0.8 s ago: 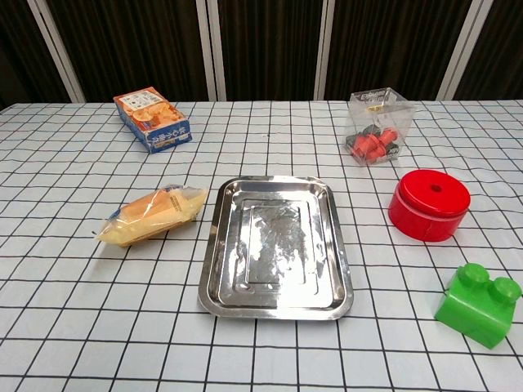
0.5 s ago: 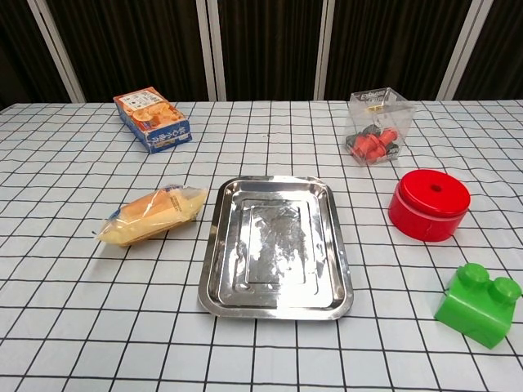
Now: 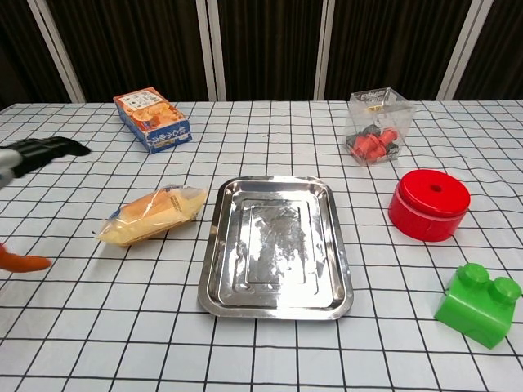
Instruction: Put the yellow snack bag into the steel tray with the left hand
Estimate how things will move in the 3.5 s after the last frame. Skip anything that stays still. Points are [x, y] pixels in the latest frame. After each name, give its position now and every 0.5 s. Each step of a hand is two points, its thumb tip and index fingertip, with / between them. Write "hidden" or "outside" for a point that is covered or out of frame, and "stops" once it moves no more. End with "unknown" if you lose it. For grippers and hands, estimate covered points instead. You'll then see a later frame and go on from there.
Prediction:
yellow snack bag: [153, 215] [153, 215] [153, 215] [154, 210] [204, 185] [251, 193] [275, 236] [275, 247]
left robot hand: [49, 263]/[88, 151] [150, 264]/[183, 173] [156, 249]/[181, 175] [168, 220]/[185, 182] [218, 196]/[232, 155] [258, 207]/[281, 146] [226, 248]/[269, 151] [154, 251]/[204, 141]

